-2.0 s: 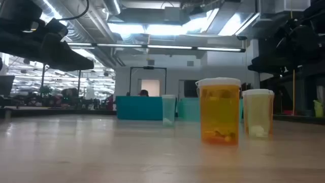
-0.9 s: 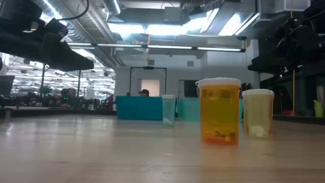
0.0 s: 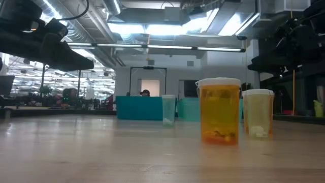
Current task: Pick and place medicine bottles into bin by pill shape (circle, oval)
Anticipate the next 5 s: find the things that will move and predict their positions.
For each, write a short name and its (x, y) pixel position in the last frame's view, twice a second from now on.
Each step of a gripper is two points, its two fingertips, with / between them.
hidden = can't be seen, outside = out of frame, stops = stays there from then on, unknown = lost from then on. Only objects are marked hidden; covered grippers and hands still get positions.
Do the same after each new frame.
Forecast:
robot's right gripper: (252, 59)/(248, 66) (251, 52)/(247, 61) (251, 54)/(247, 61) (251, 35)/(247, 44) (252, 38)/(248, 49) (253, 47)/(249, 56) (255, 56)/(252, 65) (253, 44)/(249, 53) (255, 21)/(249, 33) (251, 11)/(245, 25) (252, 8)/(245, 23)

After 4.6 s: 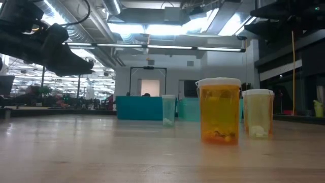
translucent green medicine bottle: (169, 110) (169, 110) (169, 110) (169, 110) (169, 110) (169, 110) (169, 110) (169, 110) (169, 107) (172, 65) (155, 77)
robot's left gripper: (92, 72)/(93, 68) (92, 73)/(93, 67) (98, 48)/(93, 37) (123, 33)/(120, 24) (157, 53)/(156, 49) (156, 90)/(155, 89) (163, 107)/(164, 110) (171, 99)/(174, 100) (171, 100)/(173, 100) (169, 46)/(172, 45) (155, 84)/(157, 84)
robot's right gripper: (251, 11)/(245, 25) (253, 5)/(246, 21) outside/(240, 14) (240, 26)/(239, 39) (241, 35)/(242, 45) stops

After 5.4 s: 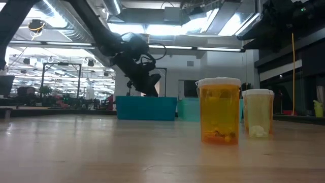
robot's left gripper: (154, 96)/(157, 96) (148, 100)/(151, 101) (149, 105)/(152, 106) (153, 96)/(159, 97) (169, 59)/(175, 56) (196, 55)/(201, 48) (190, 74)/(197, 72) (193, 102)/(200, 101) (204, 107)/(211, 106) (213, 103)/(221, 102) (213, 103)/(219, 103)

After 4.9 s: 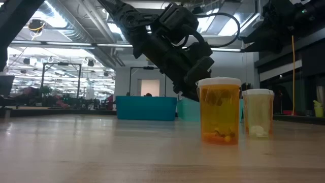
small clear medicine bottle: hidden hidden (177, 65) (158, 96) hidden hidden hidden hidden hidden hidden hidden
robot's left gripper: (212, 104)/(219, 103) (211, 91)/(214, 90) (172, 52)/(174, 52) (158, 93)/(161, 93) (163, 101)/(166, 101) (161, 101)/(166, 101) (169, 83)/(174, 82) (188, 38)/(192, 31) (201, 68)/(206, 65) (225, 88)/(232, 86) (228, 93)/(235, 91)
robot's right gripper: (244, 40)/(245, 49) (245, 40)/(246, 49) (245, 41)/(246, 50) (245, 41)/(246, 50) (245, 41)/(246, 50) (245, 41)/(246, 50) (245, 41)/(246, 50) (245, 41)/(246, 50) (245, 41)/(246, 50) (245, 41)/(246, 50) (240, 34)/(243, 42)

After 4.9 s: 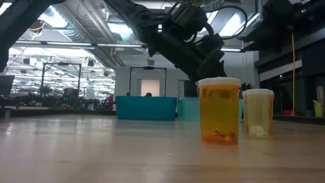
robot's left gripper: (228, 93)/(235, 91) (231, 95)/(239, 94) (245, 104)/(253, 103) (246, 99)/(254, 98) (247, 97)/(256, 96) (248, 98)/(256, 97) (248, 106)/(256, 106) (250, 101)/(254, 101) (210, 43)/(212, 41) (153, 43)/(153, 41) (148, 81)/(149, 80)
robot's right gripper: (243, 39)/(245, 48) (245, 25)/(252, 31) (247, 13)/(251, 22) (247, 14)/(251, 22) (247, 14)/(251, 22) (247, 14)/(251, 22) (247, 14)/(251, 22) (246, 15)/(251, 23) (246, 17)/(251, 25) (247, 22)/(252, 29) (246, 22)/(251, 29)

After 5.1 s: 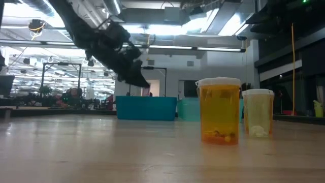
translucent purple medicine bottle: (146, 91) hidden (146, 99) hidden hidden hidden hidden hidden hidden hidden hidden
robot's left gripper: (147, 87)/(149, 86) (145, 97)/(146, 97) (147, 94)/(148, 94) (148, 95)/(149, 95) (149, 103)/(151, 103) (148, 103)/(151, 104) (149, 90)/(154, 90) (166, 39)/(168, 32) (164, 14)/(157, 5) (164, 22)/(160, 16) (164, 23)/(160, 18)
robot's right gripper: (246, 22)/(251, 29) (247, 25)/(252, 32) (247, 25)/(252, 32) (247, 25)/(252, 32) (247, 25)/(252, 32) (247, 25)/(252, 32) (247, 25)/(252, 32) (247, 26)/(252, 33) (262, 4)/(251, 22) (242, 18)/(232, 33) outside/(213, 11)

